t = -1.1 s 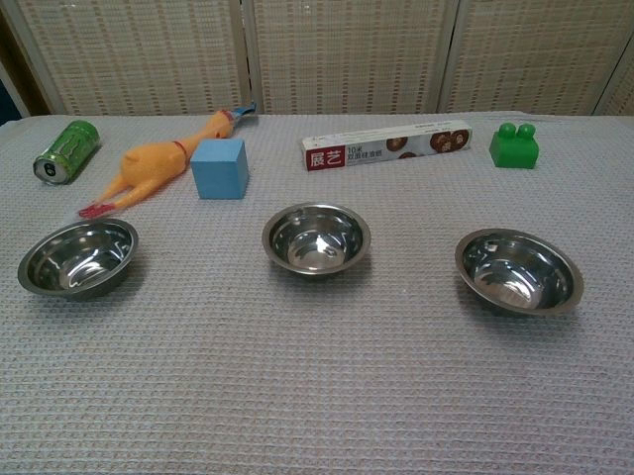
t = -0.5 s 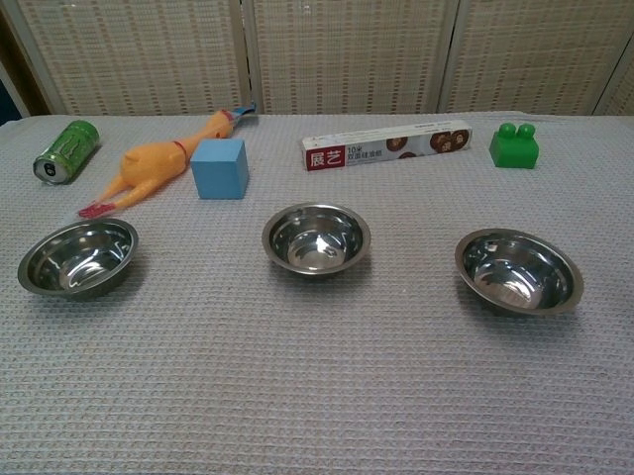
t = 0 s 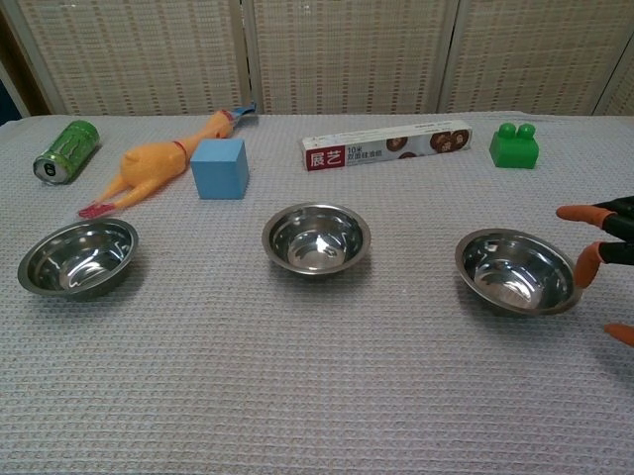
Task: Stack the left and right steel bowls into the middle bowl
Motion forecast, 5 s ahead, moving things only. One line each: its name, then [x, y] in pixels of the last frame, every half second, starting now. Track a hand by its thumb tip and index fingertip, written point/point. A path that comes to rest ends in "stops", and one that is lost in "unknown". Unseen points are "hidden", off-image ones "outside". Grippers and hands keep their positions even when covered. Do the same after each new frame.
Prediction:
steel bowl: [518, 272] [517, 268] [515, 258] [499, 227] [434, 175] [350, 197] [323, 221] [319, 237] stops
left robot hand: outside outside outside outside outside outside outside outside outside [6, 312]/[44, 266] [33, 296]/[39, 283]
right robot hand: [606, 328]/[580, 285] [570, 307]/[557, 286] [549, 289]/[544, 279] [538, 239]/[533, 230] [472, 186]/[467, 176] [384, 205]/[379, 195] [365, 231]/[339, 182] [373, 248]/[318, 144] outside outside outside

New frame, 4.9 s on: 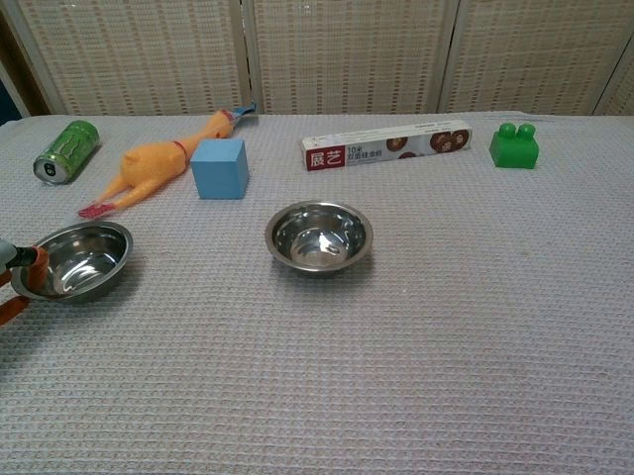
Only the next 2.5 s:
steel bowl: [72, 261] [94, 233] [179, 188] [289, 201] [310, 228] [319, 238]
left robot hand: [27, 300]/[34, 287] [60, 279]/[62, 268] [149, 231]/[150, 222] [252, 238]/[255, 229] [258, 255]/[289, 222] [165, 248]/[212, 177]

